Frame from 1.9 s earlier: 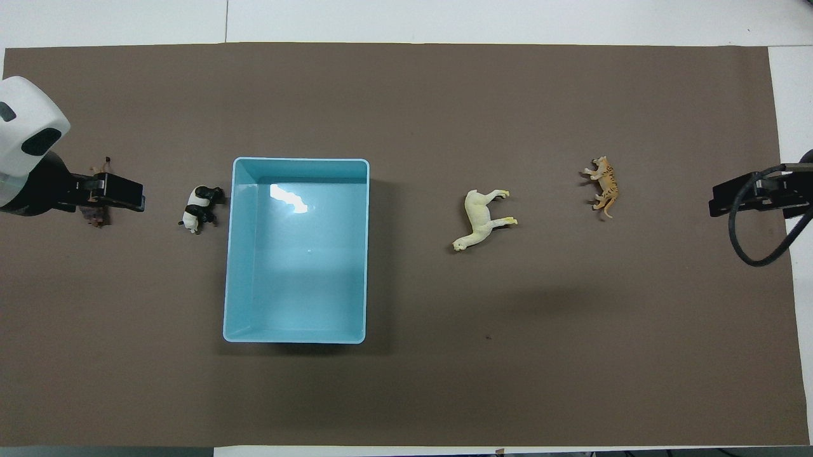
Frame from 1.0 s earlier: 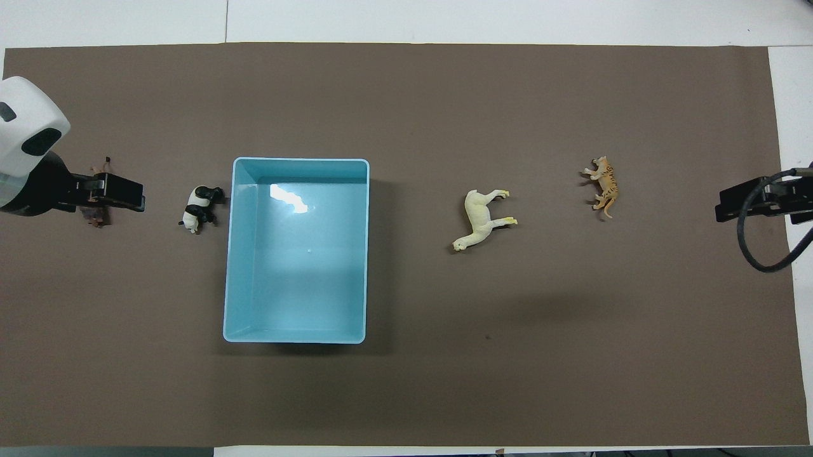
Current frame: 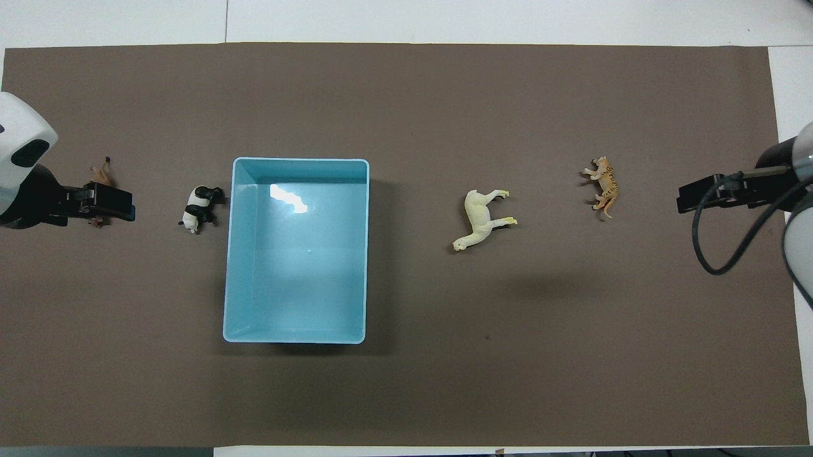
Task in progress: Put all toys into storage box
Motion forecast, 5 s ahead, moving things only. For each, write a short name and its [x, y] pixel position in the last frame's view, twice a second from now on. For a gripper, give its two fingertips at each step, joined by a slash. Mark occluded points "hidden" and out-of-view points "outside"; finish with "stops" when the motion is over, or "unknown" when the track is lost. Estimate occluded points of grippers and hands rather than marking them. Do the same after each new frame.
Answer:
black and white toy panda: [199, 208] [199, 208] [199, 208] [199, 208] [199, 208] [199, 208] [182, 195] [217, 204] [248, 240] [264, 260] [264, 260]
orange toy tiger: [605, 185] [605, 185] [605, 185] [605, 185] [605, 185] [602, 184] [602, 181] [616, 163] [586, 175] [569, 182] hidden
robot's left gripper: [126, 211]/[62, 217] [159, 197]/[104, 200] [180, 196]/[131, 189] [199, 208]/[153, 200] [214, 211]/[170, 204] [207, 207]/[182, 206] [186, 191]/[159, 192] [231, 206]/[203, 213] [269, 232]/[224, 244] [172, 203]/[117, 213] [108, 183]/[54, 188]
robot's right gripper: [747, 199]/[682, 204] [668, 173]/[617, 177] [643, 171]/[597, 177] [629, 171]/[585, 178] [618, 171]/[577, 180] [606, 174]/[585, 179] [602, 175]/[589, 178] [617, 154]/[603, 157] [627, 159]/[610, 163] [476, 206]/[457, 207] [338, 274]/[321, 276]

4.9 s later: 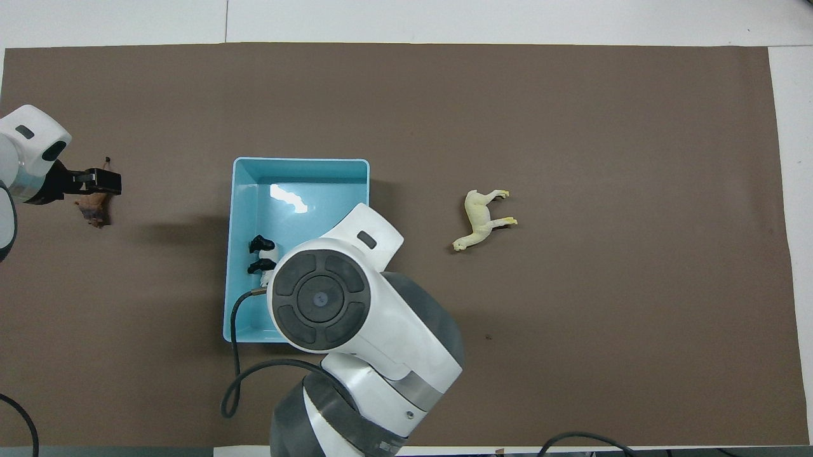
brown toy lion: [98, 197] [98, 197] [98, 197] [98, 197] [103, 194] [157, 205] [249, 241] [284, 263] stops
robot's left gripper: [112, 187]/[58, 191] [107, 179]/[57, 181] [103, 193]/[53, 191] [105, 205]/[75, 207] [98, 202]/[74, 205] [157, 209]/[131, 217] [271, 251]/[248, 262] [260, 243]/[208, 270] [169, 246]/[101, 263] [116, 246]/[44, 256] [119, 233]/[48, 242]
robot's right gripper: [344, 270]/[327, 272] [328, 277]/[307, 279] [376, 247]/[323, 236] [488, 180]/[436, 175] [510, 201]/[465, 205] [509, 203]/[465, 209] [503, 204]/[463, 210] [491, 202]/[471, 205] [485, 201]/[465, 204] [347, 230]/[322, 230] [347, 252]/[297, 245]

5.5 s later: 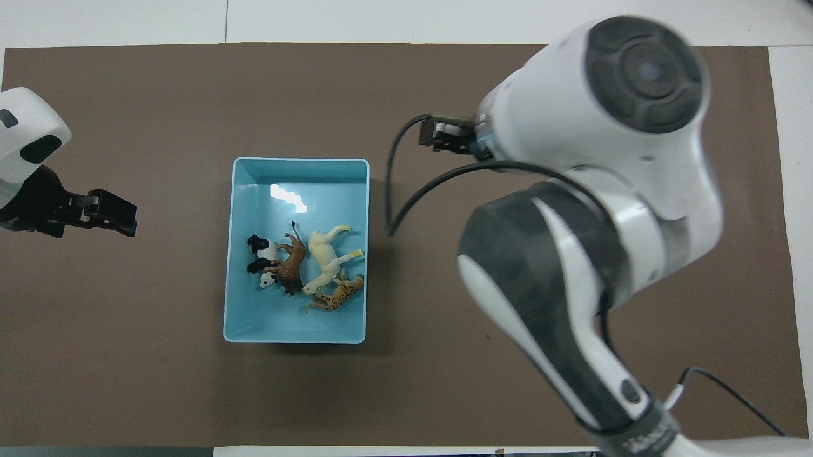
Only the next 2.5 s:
robot's left gripper: [127, 227]/[58, 228] [115, 225]/[46, 222] [118, 225]/[50, 221] [114, 224]/[46, 221] [130, 198]/[64, 193] [134, 197]/[70, 194]
robot's right gripper: [502, 156]/[440, 143] [682, 121]/[620, 122] [792, 177]/[723, 181] [790, 204]/[718, 209] stops

